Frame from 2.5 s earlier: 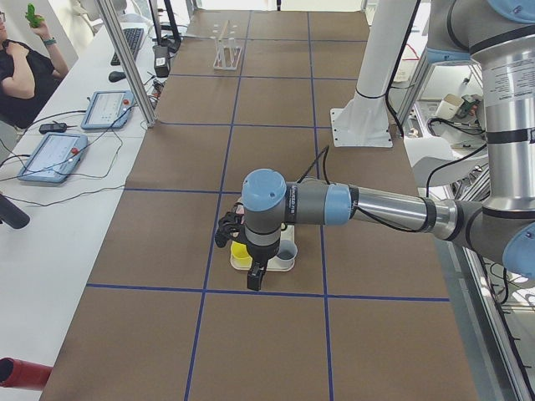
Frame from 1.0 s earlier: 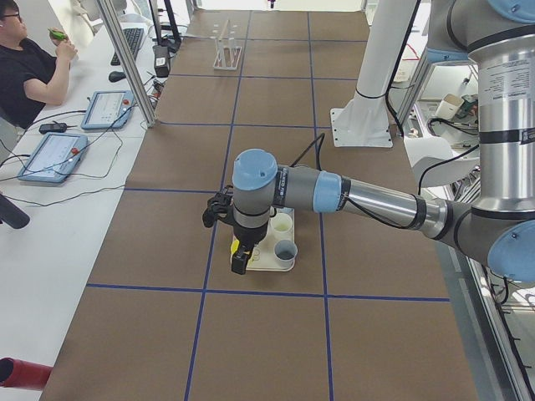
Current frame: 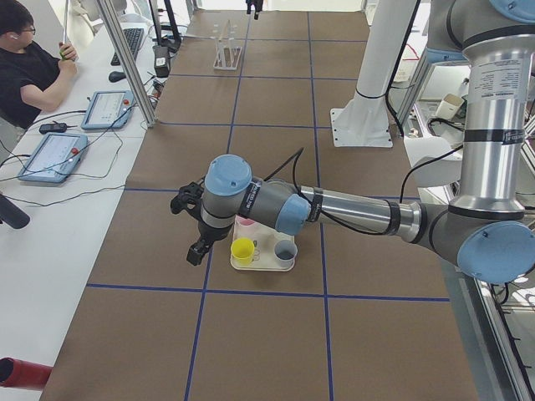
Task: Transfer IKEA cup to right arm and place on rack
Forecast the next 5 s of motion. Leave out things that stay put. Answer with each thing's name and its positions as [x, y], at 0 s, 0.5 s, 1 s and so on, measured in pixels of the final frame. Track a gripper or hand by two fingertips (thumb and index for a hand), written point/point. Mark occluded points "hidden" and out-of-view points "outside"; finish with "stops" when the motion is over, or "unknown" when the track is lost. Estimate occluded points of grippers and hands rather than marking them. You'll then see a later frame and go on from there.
hand on the left: [64, 48]/[62, 44] [65, 46]/[63, 41] [67, 43]/[65, 38] [68, 40]/[66, 35] [64, 40]/[61, 35] [60, 39]/[57, 36] [57, 39]/[53, 36] [57, 39]/[54, 36] [56, 38]/[55, 35] stops
hand on the right: [64, 62]/[70, 60] [62, 59]/[68, 57] [60, 56]/[66, 54] [57, 54]/[64, 52] [55, 54]/[62, 52] [53, 55]/[60, 53] [51, 55]/[58, 53] [51, 55]/[58, 53] [56, 55]/[63, 54] [61, 55]/[68, 54] [64, 55]/[71, 54]
robot's left gripper: [198, 261]/[219, 237] [200, 254]/[221, 232] [216, 254]/[231, 230] [240, 256]/[250, 231] [244, 267]/[252, 242] [233, 272]/[239, 247] [236, 268]/[242, 246] [240, 261]/[243, 252] [240, 257]/[240, 257] [225, 255]/[225, 255] [220, 215]/[220, 214]
robot's right gripper: [256, 19]/[249, 14] [250, 47]/[240, 44] [246, 67]/[234, 65] [245, 83]/[233, 80] [247, 94]/[234, 92] [251, 96]/[237, 95] [252, 97]/[238, 95] [252, 97]/[238, 96] [254, 98]/[239, 96] [258, 99]/[243, 98] [264, 100]/[247, 99]

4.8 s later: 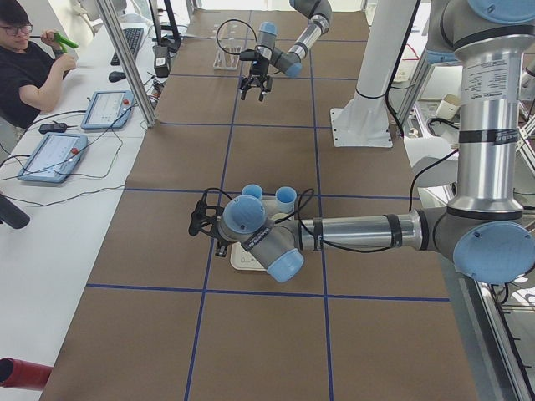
green-handled reacher tool: [64, 42] [64, 41] [63, 46] [63, 52] [64, 56] [65, 60] stops
hand on the left: [53, 37]/[57, 33] [54, 37]/[59, 34] [56, 41]/[61, 39] [58, 46]/[63, 45] [60, 51]/[66, 51] [62, 56]/[69, 57] stops
hand on the right: [64, 55]/[71, 54] [64, 56]/[71, 54] [69, 56]/[75, 54] [73, 59]/[80, 56] [77, 63]/[84, 61] [81, 68]/[88, 65] stops
robot's left gripper: [222, 238]/[222, 237] [228, 179]/[228, 178] [246, 131]/[246, 131] [258, 103]/[258, 102] [266, 100]/[266, 100] [265, 103]/[265, 103] [266, 105]/[266, 105] [266, 105]/[266, 105] [267, 107]/[266, 102] [264, 113]/[260, 92] [251, 127]/[250, 104]
robot's right gripper: [261, 100]/[244, 99] [267, 99]/[249, 98] [271, 100]/[252, 98] [272, 103]/[253, 99] [274, 103]/[255, 99] [275, 102]/[256, 98] [276, 102]/[256, 99] [272, 103]/[258, 100] [273, 102]/[259, 99] [272, 102]/[258, 99] [265, 98]/[251, 94]

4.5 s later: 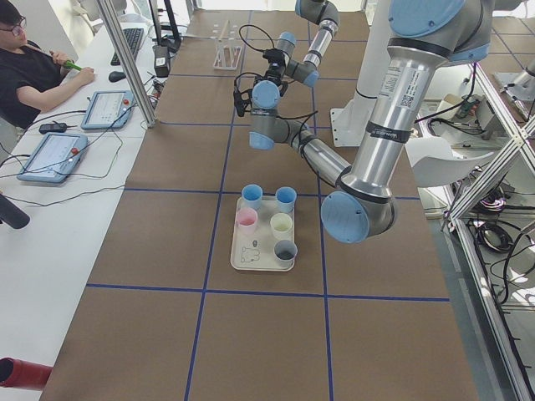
yellow cup: hidden hidden hidden [231, 51] [219, 30] [207, 10] [206, 11] [207, 17] [211, 21] [214, 26] [216, 30]
hand on the left: [63, 58]/[69, 60] [63, 58]/[70, 60] [64, 58]/[70, 61] [65, 59]/[70, 61] [66, 59]/[72, 61] [67, 60]/[74, 62] [71, 59]/[78, 61] [74, 58]/[83, 61] [76, 59]/[84, 62] stops
robot's left gripper: [264, 113]/[261, 92] [252, 127]/[250, 103] [238, 163]/[242, 140] [213, 204]/[224, 181] [207, 229]/[222, 205] [209, 232]/[223, 209] stops
robot's right gripper: [272, 102]/[258, 99] [265, 98]/[251, 94] [254, 82]/[241, 75] [238, 52]/[225, 44] [220, 18]/[208, 14] outside [204, 6]/[195, 8] [209, 11]/[200, 13] [214, 15]/[205, 18] [216, 19]/[208, 22] [218, 22]/[210, 26]

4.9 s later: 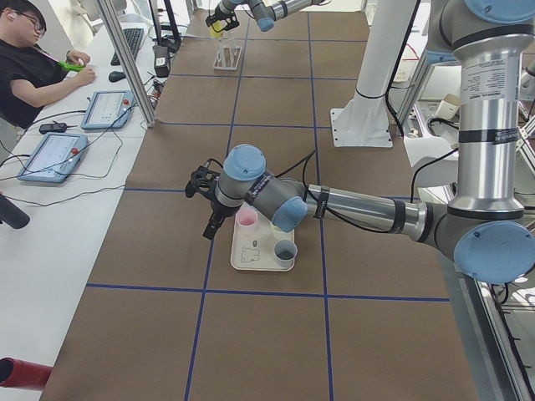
robot's left gripper: [209, 234]/[223, 210] [210, 234]/[223, 210] [210, 234]/[223, 210] [209, 235]/[223, 211] [209, 243]/[222, 218] [219, 245]/[227, 221] [239, 238]/[243, 216] [245, 233]/[248, 215] [246, 227]/[246, 226] [239, 228]/[239, 227] [233, 203]/[233, 202]
robot's right gripper: [218, 22]/[209, 25] [219, 23]/[209, 27] [218, 21]/[207, 27] [215, 21]/[202, 22] [225, 36]/[209, 29] [244, 58]/[229, 50] [256, 71]/[241, 64] [257, 73]/[242, 65] [258, 73]/[242, 66] [260, 76]/[245, 69] [263, 88]/[246, 82]

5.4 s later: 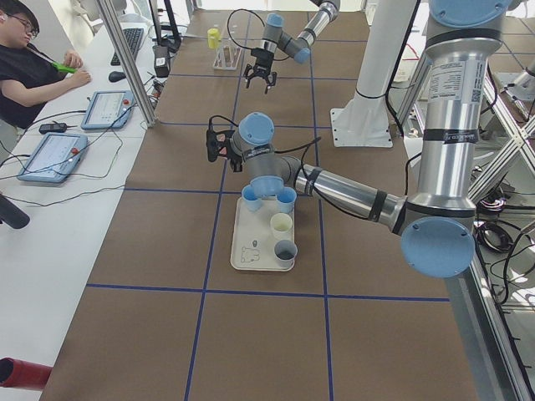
pink cup: hidden [256, 94] [260, 92] [268, 88] [270, 88] [271, 88] [271, 89] [268, 88] [261, 85] [254, 83] [244, 73]
robot's left gripper: [231, 159]/[231, 158] [249, 116]/[249, 115] [269, 98]/[269, 98] [273, 95]/[272, 95] [272, 101]/[272, 100] [274, 102]/[274, 101] [274, 102]/[274, 102] [274, 102]/[274, 99] [273, 113]/[268, 93] [261, 134]/[258, 113] [253, 153]/[255, 132]
robot's right gripper: [266, 93]/[249, 88] [274, 95]/[256, 91] [277, 95]/[260, 92] [281, 96]/[263, 93] [282, 96]/[264, 94] [283, 97]/[265, 94] [281, 97]/[267, 95] [281, 97]/[267, 95] [279, 97]/[266, 95] [266, 92]/[253, 88] [254, 78]/[242, 73]

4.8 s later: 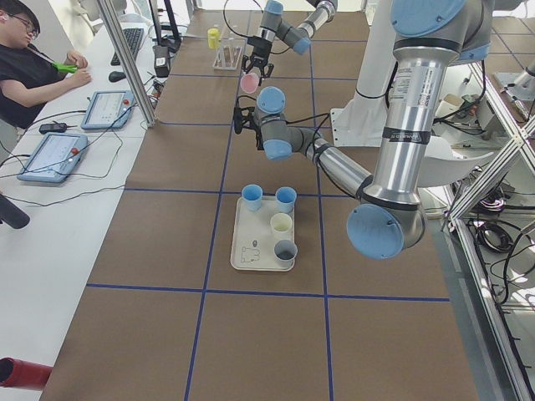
pink cup: [250, 82] [235, 60] [222, 41] [215, 29] [207, 17] [207, 22] [208, 28] [209, 32] [211, 36] [212, 40] [213, 43]
robot's left gripper: [258, 146]/[257, 124] [243, 173]/[248, 152] [234, 197]/[244, 176] [232, 215]/[243, 193] [235, 218]/[246, 196] stops
robot's right gripper: [259, 85]/[247, 81] [245, 67]/[232, 62] [225, 36]/[213, 32] [212, 15]/[202, 13] [208, 9]/[199, 11] [206, 16]/[197, 18] [208, 22]/[200, 24] [212, 25]/[203, 27] [213, 29]/[205, 32] stops

